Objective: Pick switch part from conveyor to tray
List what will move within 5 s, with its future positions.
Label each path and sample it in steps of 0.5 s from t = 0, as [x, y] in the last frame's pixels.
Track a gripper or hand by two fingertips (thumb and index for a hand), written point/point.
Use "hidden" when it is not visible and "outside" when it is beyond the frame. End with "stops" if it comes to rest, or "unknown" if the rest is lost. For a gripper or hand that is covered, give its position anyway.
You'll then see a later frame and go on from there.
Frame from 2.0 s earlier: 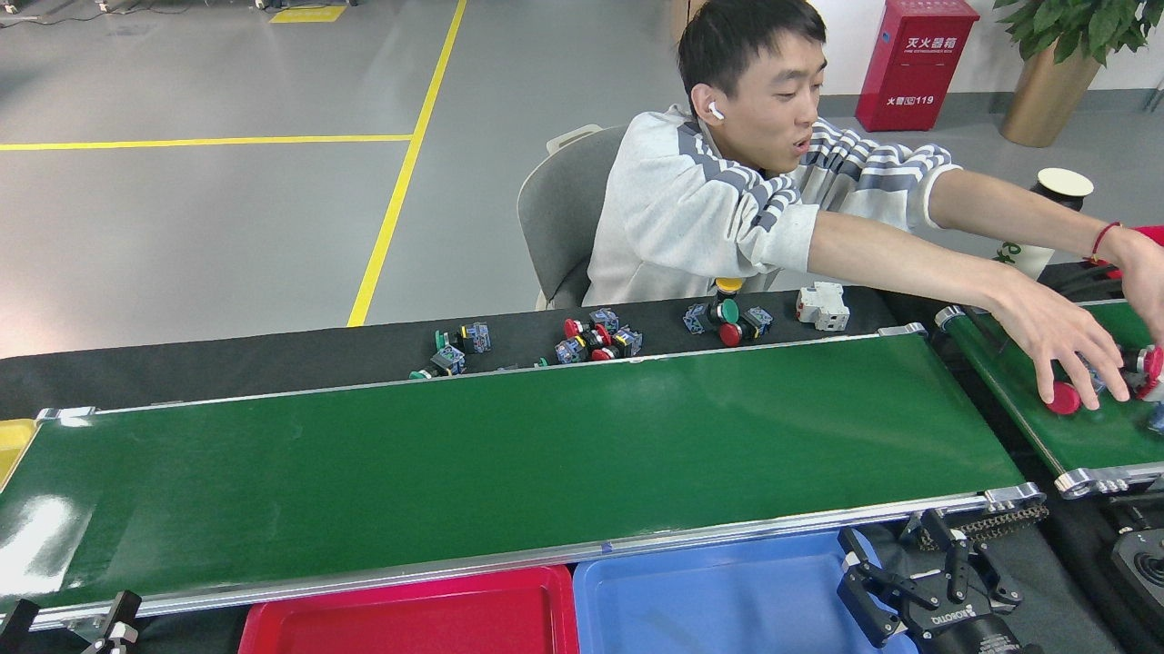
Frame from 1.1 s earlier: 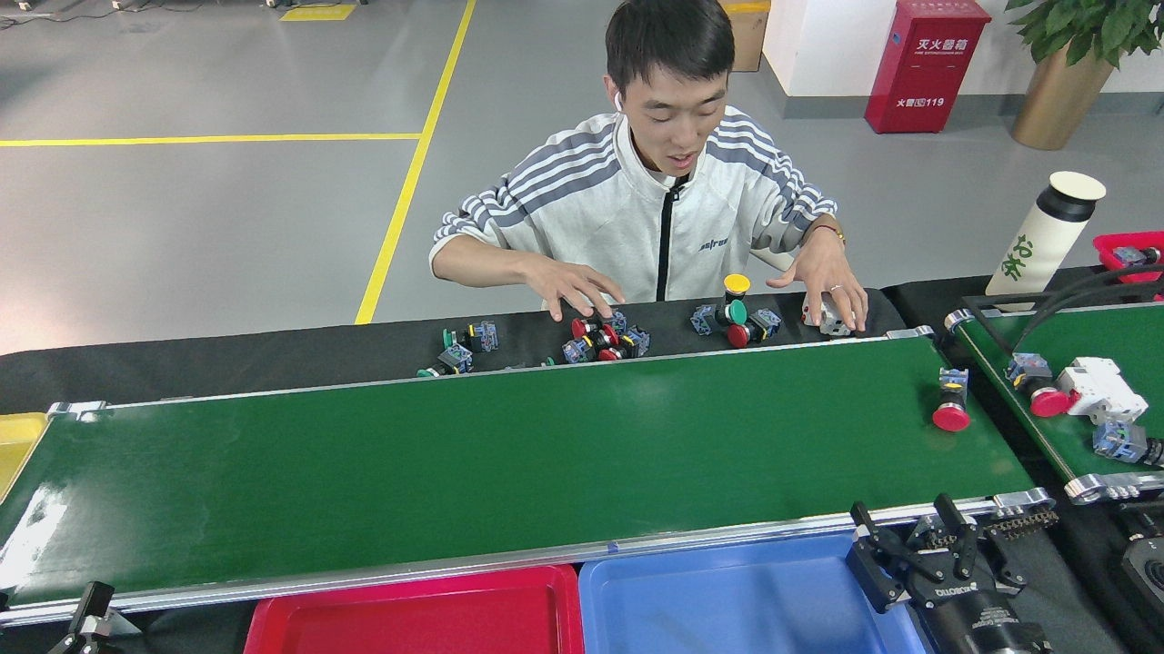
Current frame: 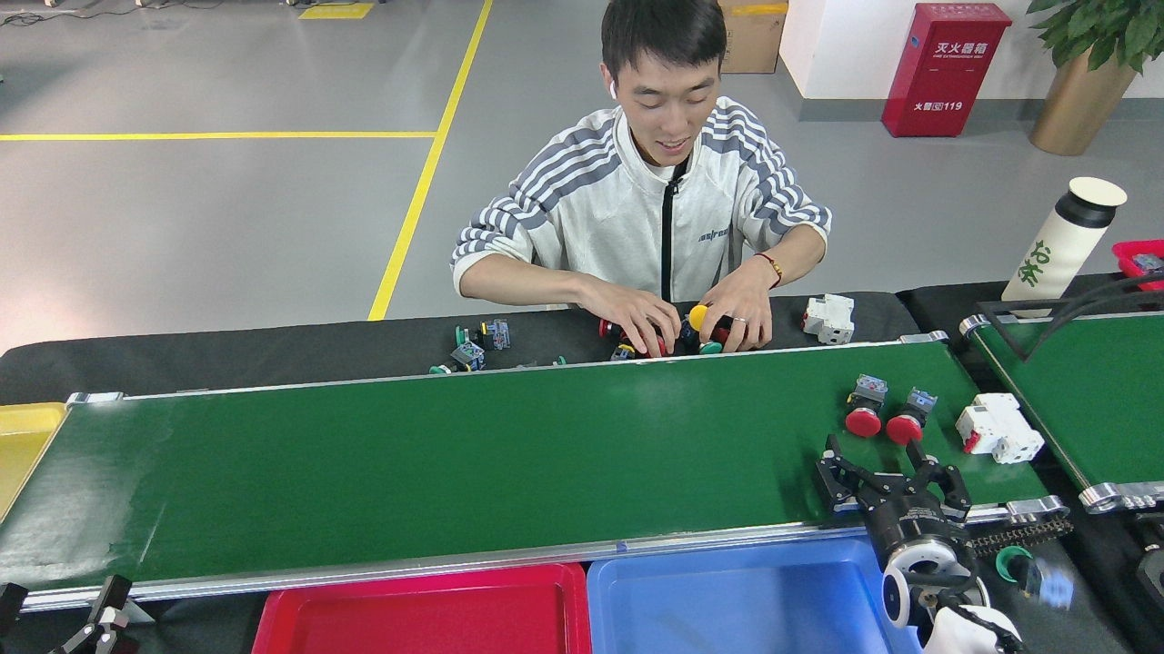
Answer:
red push-button switch: [866, 407] [840, 411] [817, 401] [759, 397] [610, 501] [463, 629] [447, 634] stops
red push-button switch: [911, 416] [882, 416] [853, 394] [818, 384] [784, 387] [754, 389] [717, 389] [683, 390] [650, 392] [613, 394] [567, 397]
white circuit breaker: [998, 429] [975, 434] [951, 443] [912, 445] [876, 447] [842, 451] [803, 452] [764, 454] [716, 449] [689, 446] [779, 532]
green push-button switch: [1035, 576] [1002, 612] [1015, 618] [1012, 617] [1012, 617] [1015, 619] [1011, 618] [1015, 619] [1015, 619] [1011, 617] [1000, 612]
red push-button switch: [640, 334] [666, 321] [1003, 338] [1107, 406] [1036, 418] [960, 436] [921, 436] [887, 439] [852, 441] [815, 441] [767, 441]
green push-button switch: [709, 338] [742, 319] [1128, 291] hidden [1114, 419] [1066, 441] [1014, 474] [976, 481] [941, 485] [902, 485] [851, 483]
red push-button switch: [733, 329] [761, 302] [1120, 267] hidden [1146, 399] [1116, 409] [1084, 416] [1023, 439] [988, 441] [951, 441] [904, 439]
yellow push-button switch: [706, 323] [736, 296] [1086, 280] hidden [1126, 368] [1107, 372] [1092, 379] [1072, 402] [970, 375] [904, 374] [860, 372]
red push-button switch: [628, 345] [633, 342] [642, 342] [642, 342] [643, 342] [638, 342] [623, 343] [866, 241] [1118, 384] [1091, 416] [995, 463]
red push-button switch: [624, 327] [630, 325] [640, 327] [640, 327] [642, 328] [644, 328] [640, 327] [870, 210] [1140, 369] [1140, 401] [1086, 401]
white circuit breaker: [829, 318] [835, 320] [844, 323] [844, 323] [840, 325] [837, 317] [844, 294] [1083, 238] hidden hidden [1130, 389]
hand on the left: [651, 318]/[678, 336] [659, 304]/[697, 313] [1003, 312]/[1046, 307] [1005, 317]/[1038, 313] [734, 267]/[768, 268] [628, 324]/[656, 343] [624, 327]/[650, 345] [849, 219]/[881, 248] [1122, 365]/[1154, 393] [997, 250]/[1044, 253] [531, 245]/[565, 253]
hand on the right: [700, 305]/[704, 342] [728, 278]/[728, 318] [1091, 300]/[1135, 319] [1033, 294]/[1044, 319] [828, 269]/[841, 304] [809, 307]/[823, 331] [818, 280]/[834, 301] [1047, 238]/[1095, 246] outside [1117, 296]/[1127, 302] [718, 259]/[696, 277]
robot's left gripper: [27, 590]/[123, 583] [49, 580]/[142, 576] [83, 565]/[172, 565] [85, 560]/[173, 559] [82, 559]/[171, 558] [86, 559]/[174, 559] [83, 561]/[172, 561] [88, 562]/[176, 562] [90, 561]/[178, 561] [88, 563]/[176, 562] [187, 546]/[266, 564]
robot's right gripper: [909, 444]/[837, 441] [887, 428]/[817, 425] [830, 409]/[821, 409] [795, 401]/[794, 401] [634, 489]/[631, 492] [551, 533]/[504, 606] [867, 554]/[790, 547] [850, 477]/[772, 472] [763, 450]/[699, 454] [695, 448]/[692, 449] [819, 535]/[779, 569]

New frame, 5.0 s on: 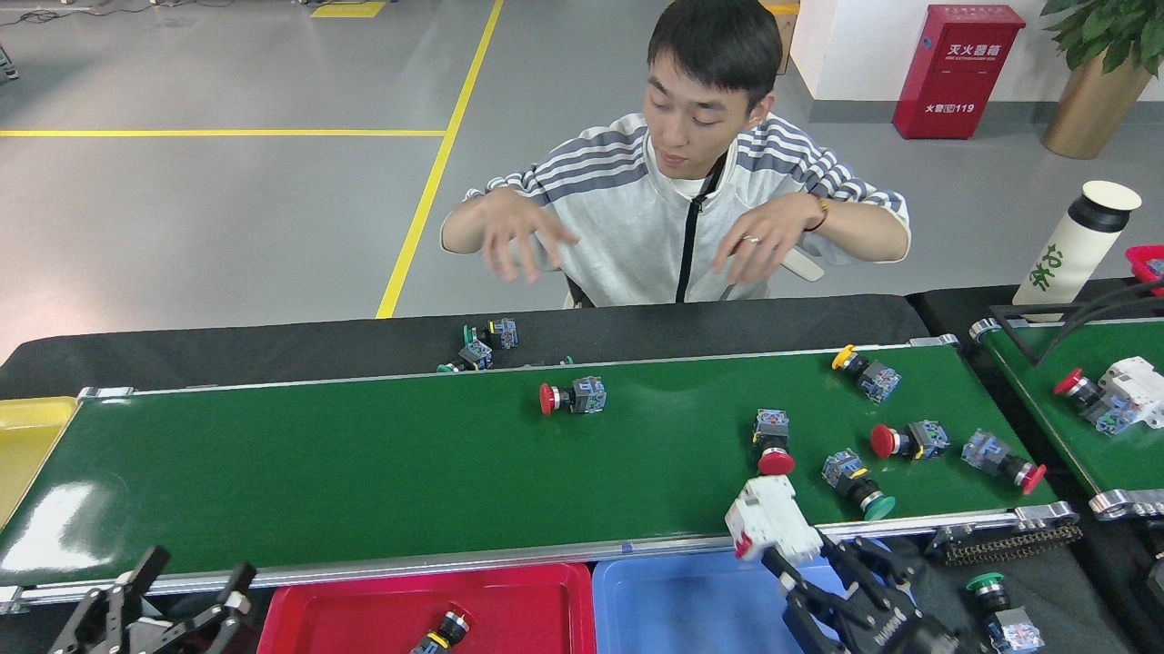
red push-button switch: [440, 636] [427, 641] [416, 645] [416, 645] [416, 645] [419, 644] [416, 643] [384, 649] stops
red push-button switch: [573, 396] [516, 402] [463, 407] [432, 411] [422, 411] [316, 474] [293, 614] [370, 621] [408, 610] [418, 614] [417, 614]
white circuit breaker: [771, 521] [849, 630] [831, 628] [835, 625] [838, 624] [840, 625] stops
green push-button switch: [1002, 614] [978, 597] [962, 587] [959, 583] [961, 585] [967, 589] [976, 595] stops
red push-button switch: [773, 441] [716, 440] [661, 442] [624, 445] [591, 451] [557, 456] [524, 461] [481, 467] [441, 471] [407, 473] [369, 475]
green push-button switch: [857, 483] [799, 478] [743, 478] [705, 481] [689, 477] [622, 501] [495, 596] hidden hidden hidden hidden
red push-button switch: [909, 440] [850, 434] [797, 432] [759, 434] [727, 438] [696, 445] [666, 452] [625, 456] [586, 462] [552, 464] [513, 468]
yellow push-button switch: [866, 372] [808, 367] [757, 365] [722, 369] [694, 373] [666, 377] [639, 382] [601, 386] [567, 390] [536, 394] [501, 397]
red push-button switch: [1002, 461] [927, 472] [872, 469] [833, 471] [800, 476] [769, 484] [736, 492] [694, 497] [653, 500] [614, 493] [584, 491]
red push-button switch: [1095, 401] [1003, 396] [928, 420] [890, 422] [860, 427] [831, 435] [804, 442] [764, 447] [729, 453] [695, 455] [656, 459]
white circuit breaker: [1137, 391] [1064, 378] [986, 379] [937, 398] [908, 405] [881, 413] [857, 421] [819, 425] [785, 430] [752, 435] [715, 436]
green push-button switch: [491, 334] [467, 343] [434, 347] [805, 259] [974, 349] [996, 393] [939, 410] [907, 414] [875, 420] [844, 426] [807, 429]
green push-button switch: [466, 360] [430, 365] [405, 355] [796, 286] [985, 338] [1030, 363] [1004, 390] [959, 429] [926, 435] [894, 441] [856, 443]
green push-button switch: [549, 365] [548, 363] [582, 323] [1028, 257] [1111, 343] [1120, 386] [1090, 398] [1030, 407] [963, 432] [932, 439] [895, 441]
hand on the left: [538, 236]/[577, 240] [467, 331]/[456, 372] [454, 341]/[430, 361] [821, 239]/[832, 285] [935, 250]/[945, 285] [727, 266]/[748, 276] [734, 302]/[762, 309] stops
hand on the right: [737, 251]/[715, 267] [542, 334]/[528, 364] [582, 307]/[568, 313] [1007, 253]/[1050, 247] [1026, 261]/[1067, 277] [709, 249]/[690, 259] [586, 262]/[569, 273] [587, 262]/[570, 275] stops
robot's left gripper: [158, 556]/[239, 569] [370, 442]/[437, 472] [413, 420]/[475, 446] [418, 397]/[464, 413] [436, 400]/[444, 402] [269, 474]/[278, 476] [340, 611]/[350, 619] [266, 592]/[334, 635] outside [236, 530]/[317, 545] [349, 470]/[415, 484]
robot's right gripper: [787, 525]/[774, 535] [859, 571]/[800, 598] [841, 520]/[767, 530] [765, 478]/[694, 493] [689, 466]/[682, 468] [639, 471]/[636, 472] [507, 568]/[455, 652] [652, 518]/[580, 555] [769, 554]/[688, 560] [693, 481]/[619, 500] [597, 477]/[595, 477]

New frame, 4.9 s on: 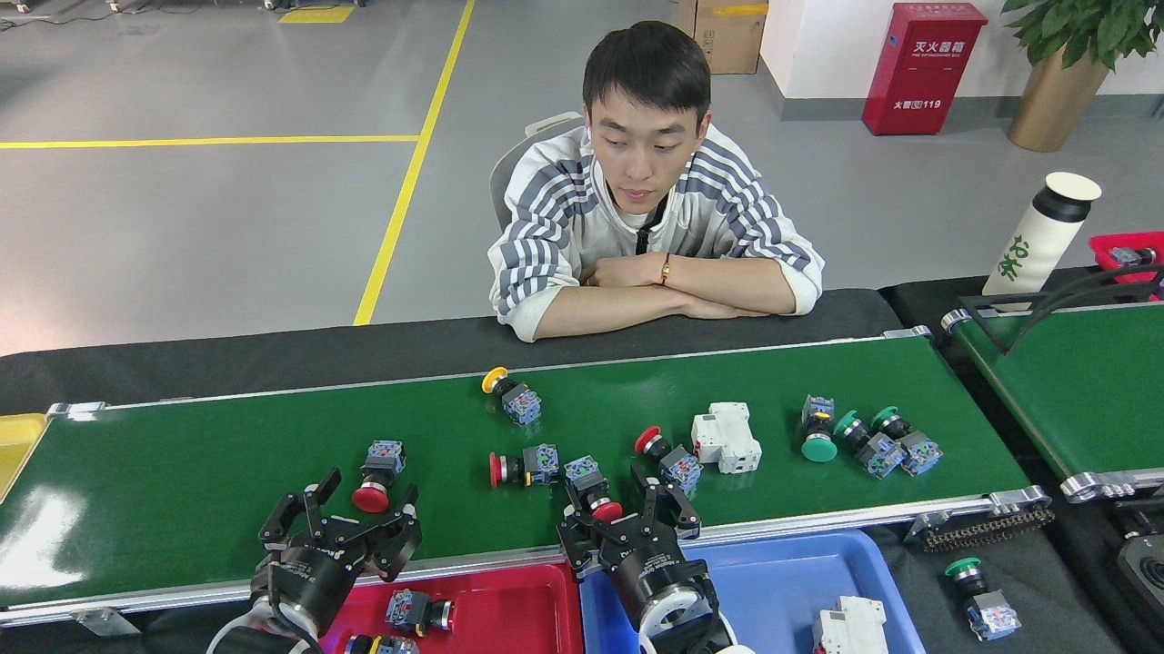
red push-button switch: [378, 476] [341, 475] [308, 524] [370, 602] [388, 609] [390, 610] [388, 610] [384, 610] stops
red push-button switch: [524, 467] [481, 471] [448, 474] [404, 480] [365, 484] [323, 490] [282, 494] [250, 490] [273, 562] [333, 597] [376, 609]
yellow push-button switch: [511, 396] [472, 400] [442, 403] [402, 407] [366, 410] [330, 415] [291, 419] [249, 423] [209, 427] [170, 433] [134, 438]
red push-button switch: [591, 490] [566, 494] hidden hidden hidden hidden hidden hidden hidden hidden hidden
red push-button switch: [667, 458] [625, 462] [595, 467] [553, 471] [514, 475] [475, 481] [433, 485] [389, 489] [345, 495] [303, 501] [265, 507]
white circuit breaker: [726, 436] [685, 438] [655, 443] [615, 449] [576, 453] [537, 457] [497, 461] [455, 465] [412, 469] [372, 476] [336, 482]
green push-button switch: [818, 429] [776, 429] [750, 434] [711, 438] [674, 442] [637, 446] [598, 450] [557, 453] [514, 458] [476, 464] [441, 469]
green push-button switch: [868, 443] [825, 442] [799, 451] [760, 454] [723, 457] [686, 459] [655, 449] [629, 446] [422, 629] hidden hidden
green push-button switch: [906, 441] [863, 440] [839, 447] [800, 451] [765, 457] [726, 459] [692, 452] [661, 445] [466, 608] [466, 636] [466, 652]
robot's left gripper: [342, 481]/[413, 498] [356, 464]/[361, 465] [327, 515]/[331, 517] [337, 582]/[399, 631] [141, 616]/[227, 616] [118, 592]/[210, 585] [242, 507]/[319, 508] [253, 478]/[263, 478] [279, 538]/[288, 542] [365, 567]/[388, 586] [300, 565]/[367, 607]
robot's right gripper: [618, 470]/[596, 477] [559, 493]/[558, 494] [521, 592]/outside [798, 541]/[721, 549] [829, 496]/[750, 497] [771, 471]/[696, 480] [701, 439]/[658, 446] [648, 421]/[643, 423] [490, 562]/[435, 645] [541, 528]/[483, 603] [865, 518]/[783, 517]

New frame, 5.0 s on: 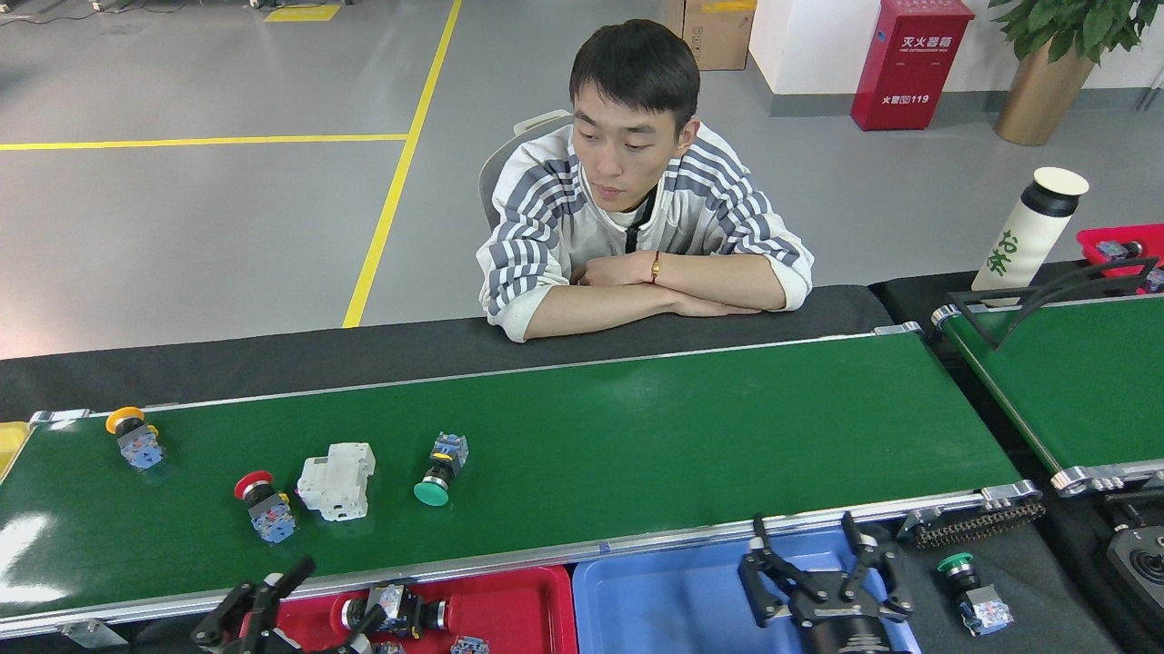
green push-button switch: [973, 594] [971, 592] [962, 587] [962, 587] [963, 587] [968, 590] [972, 593] [973, 594] [973, 594] [962, 586] [948, 574]
red push-button switch: [376, 612] [329, 625] [322, 629] [322, 629] [323, 627] [327, 625] [327, 625] [325, 625] [324, 625] [316, 629] [302, 636]
red push-button switch: [376, 609] [329, 625] [322, 629] [322, 629] [323, 627] [327, 625] [327, 625] [325, 625] [324, 625] [316, 629] [302, 636]
yellow push-button switch: [135, 438] [88, 445] [36, 456] hidden hidden hidden hidden hidden hidden hidden hidden
red push-button switch: [266, 507] [215, 514] [165, 527] [144, 520] [114, 512] [178, 545] [310, 603] [344, 623] [340, 623] [331, 628] [320, 634]
white circuit breaker: [337, 481] [288, 489] [239, 498] [213, 490] [184, 486] [145, 489] [106, 493] [64, 497] [29, 501] [4, 507] hidden
green push-button switch: [442, 469] [396, 476] [350, 485] [311, 489] [273, 493] [234, 496] [194, 501] [152, 506] [110, 511] [54, 524] [54, 510]
hand on the left: [727, 303]/[758, 311] [725, 303]/[756, 311] [717, 302]/[748, 309] [717, 302]/[748, 309] [718, 302]/[749, 309] [722, 303]/[753, 310] [726, 303]/[757, 311] [727, 303]/[758, 311] [727, 303]/[758, 311] [717, 302]/[748, 309] [700, 300]/[731, 307]
hand on the right: [589, 263]/[573, 280] [585, 263]/[569, 280] [578, 263]/[562, 280] [578, 263]/[562, 280] [580, 263]/[563, 280] [584, 263]/[568, 280] [587, 263]/[570, 280] [587, 263]/[571, 280] [587, 263]/[571, 280] [578, 263]/[562, 281] [562, 263]/[547, 282]
robot's left gripper: [304, 565]/[370, 608] [70, 629]/[163, 618] [116, 546]/[205, 540] [155, 504]/[164, 504] [125, 503]/[130, 503] [195, 508]/[200, 509] [322, 583]/[376, 620] [190, 592]/[267, 613] [64, 618]/[155, 607] [1, 546]/[90, 527] [65, 509]/[67, 509]
robot's right gripper: [862, 518]/[780, 518] [916, 520]/[834, 517] [901, 508]/[820, 513] [893, 507]/[813, 515] [892, 508]/[813, 515] stops

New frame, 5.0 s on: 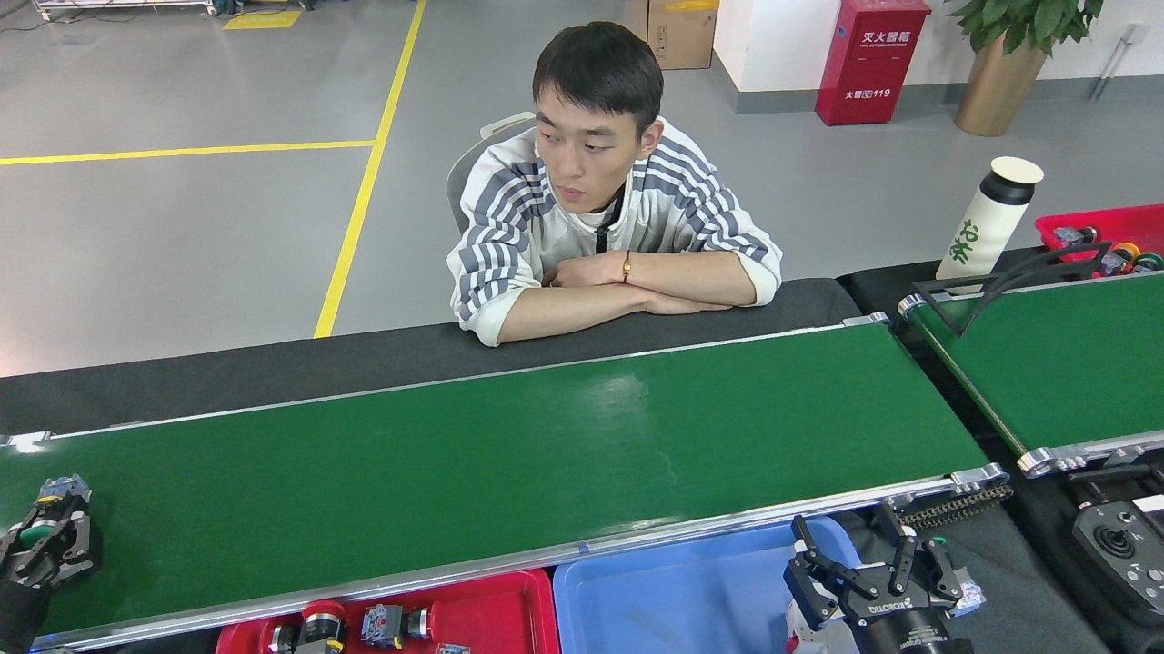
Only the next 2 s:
red push-button switch: [395, 625] [395, 625] [401, 622] [412, 616] [422, 610]
white circuit breaker: [822, 621] [822, 621] [829, 624] [840, 628] [851, 632]
green push-button switch: [948, 574] [948, 574] [955, 581] [971, 592] [988, 603]
red push-button switch: [302, 636] [302, 636] [309, 632] [321, 625] [333, 618]
red push-button switch: [302, 636] [302, 636] [309, 632] [321, 625] [333, 618]
red push-button switch: [320, 634] [320, 634] [327, 631] [338, 624] [349, 618]
green push-button switch: [53, 511] [122, 501] [305, 585] [427, 641] [442, 647]
green push-button switch: [451, 652] [451, 652] [462, 652] [480, 651] [497, 650]
hand on the left: [700, 300]/[731, 307] [700, 300]/[731, 307] [709, 301]/[740, 308] [724, 303]/[755, 310] [738, 305]/[769, 312]
hand on the right: [562, 263]/[547, 282] [562, 263]/[547, 281] [570, 251]/[541, 261] [587, 247]/[552, 254] [607, 253]/[577, 262]
robot's left gripper: [65, 510]/[67, 509] [138, 494]/[142, 495] [370, 580]/[383, 595] [341, 581]/[398, 638] [109, 573]/[191, 589]

